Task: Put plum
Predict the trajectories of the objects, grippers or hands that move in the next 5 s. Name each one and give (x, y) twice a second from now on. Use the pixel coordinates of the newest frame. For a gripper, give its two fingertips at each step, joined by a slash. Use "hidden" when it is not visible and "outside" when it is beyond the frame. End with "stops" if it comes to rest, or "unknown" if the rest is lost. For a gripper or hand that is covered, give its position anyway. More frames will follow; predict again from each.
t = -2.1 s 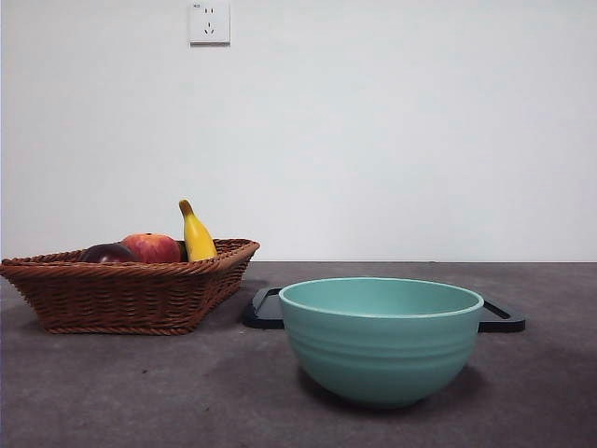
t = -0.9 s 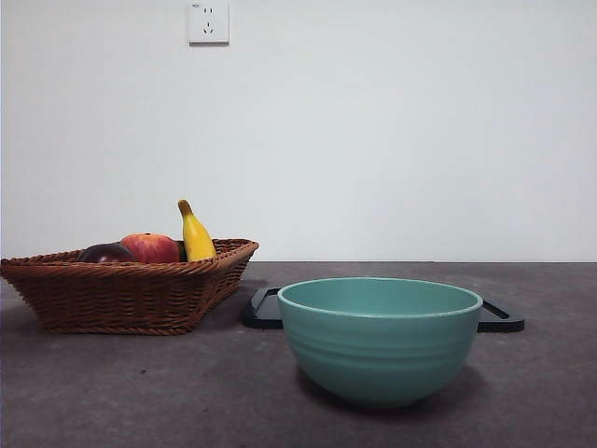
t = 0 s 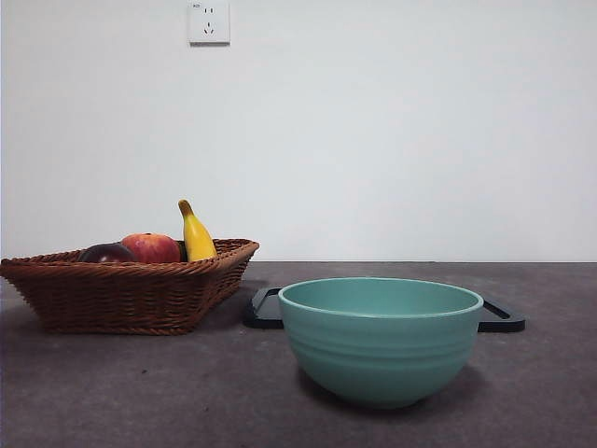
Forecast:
dark red plum: (107, 273) (107, 273) (107, 273) (107, 273) (113, 259) (127, 225) (211, 119) (325, 184) (361, 299) (371, 321) (375, 326)
left gripper: outside outside (42, 140)/(105, 110) (83, 236)/(143, 229) (93, 259)/(149, 256) (107, 220)/(154, 219) (183, 120)/(237, 101) (295, 185)/(354, 167) (339, 291)/(398, 295) (357, 311)/(415, 317) (359, 199)/(423, 188)

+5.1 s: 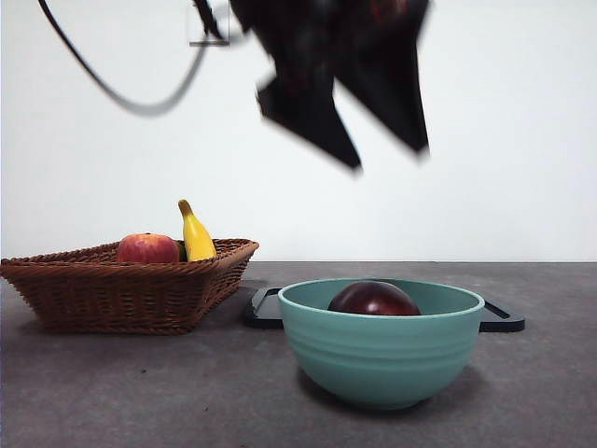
dark red plum: (375, 327) (375, 327) (375, 327) (375, 327) (375, 327) (373, 325) (367, 250) (360, 231) (360, 268) (361, 273) (361, 273)
teal ribbed bowl: (381, 342) (381, 342) (381, 342) (381, 342) (381, 342) (380, 341) (371, 264) (362, 241) (362, 277) (363, 283) (363, 283)
left gripper: (358, 168)/(424, 152) (248, 46)/(304, 11) outside (74, 81)/(100, 0) stops
right gripper: outside outside outside (486, 124)/(544, 177) (430, 248)/(485, 269) (417, 304)/(448, 307) (412, 244)/(425, 245) (400, 228)/(410, 231) (393, 249)/(414, 254) (405, 189)/(444, 199) (495, 2)/(534, 23)

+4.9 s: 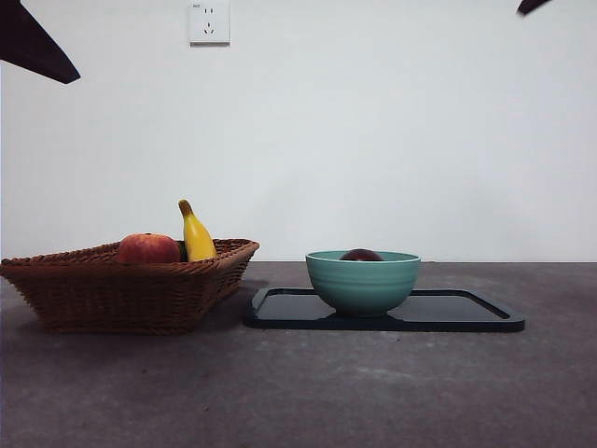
dark red plum: (361, 273) (361, 273) (361, 273) (361, 273) (361, 273) (361, 273) (360, 273) (358, 273) (349, 175) (340, 63) hidden
left gripper: (76, 80)/(102, 0) (77, 80)/(103, 0) (91, 72)/(119, 0) (173, 57)/(213, 17) (300, 125)/(352, 90) (336, 218)/(389, 202) (346, 271)/(396, 268) (344, 274)/(382, 273) (332, 178)/(373, 171) (319, 68)/(365, 53) outside
right gripper: (480, 0)/(520, 13) (536, 7)/(576, 52) (532, 0)/(564, 44) (532, 0)/(564, 44) (532, 0)/(564, 44) (532, 0)/(564, 44) (532, 0)/(564, 44) (532, 0)/(564, 44) (532, 0)/(564, 44) (532, 0)/(565, 42) (536, 0)/(569, 33)

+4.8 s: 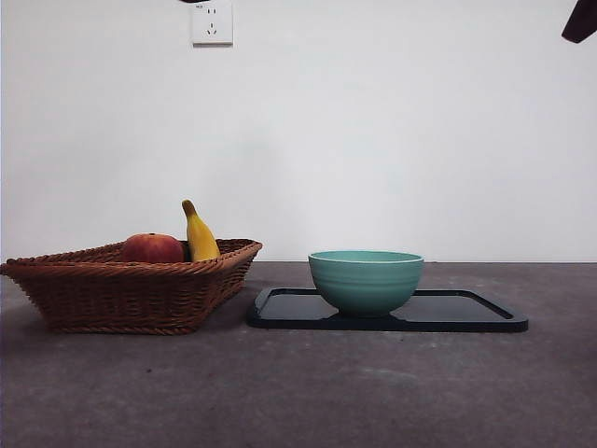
dark red plum: hidden (138, 128) (115, 233) (117, 261) (119, 273) stops
left gripper: outside (114, 126)/(169, 122) (94, 226)/(147, 228) (97, 260)/(149, 261) (102, 240)/(157, 239) (102, 132)/(156, 104) (87, 51)/(128, 0) (77, 55)/(114, 0) stops
right gripper: (534, 0)/(566, 39) (541, 0)/(574, 21) (541, 0)/(574, 21) (541, 0)/(574, 21) (541, 0)/(574, 21) (549, 7)/(584, 46) (548, 15)/(586, 64) (515, 33)/(561, 76) (433, 130)/(485, 158) (394, 232)/(445, 250) (402, 268)/(416, 272)

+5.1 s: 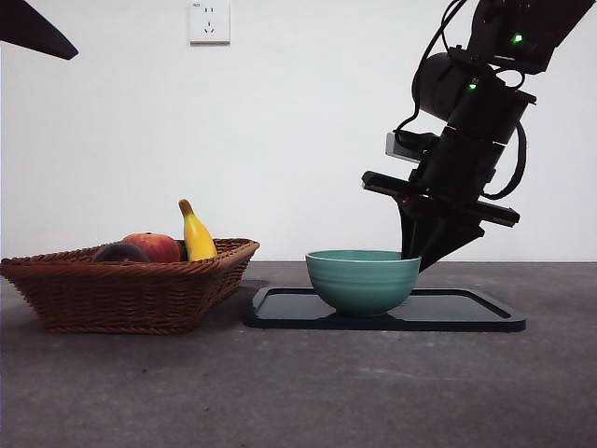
teal ribbed bowl: (363, 283) (354, 170) (397, 30) (386, 215) (375, 319) (371, 341) stops
left gripper: (75, 56)/(112, 0) (69, 60)/(106, 0) (68, 61)/(105, 0) (67, 61)/(105, 0) (67, 62)/(104, 0) (66, 62)/(104, 0) (66, 62)/(104, 0) (66, 62)/(104, 0) (66, 62)/(104, 0) (69, 53)/(99, 1) (80, 21)/(87, 12)
right gripper: (404, 271)/(412, 273) (395, 160)/(403, 164) (456, 18)/(468, 24) (433, 192)/(446, 192) (419, 291)/(433, 288) (409, 312)/(436, 310) (408, 226)/(443, 232) (470, 79)/(501, 96) (518, 0)/(544, 17) (522, 0)/(548, 11) outside

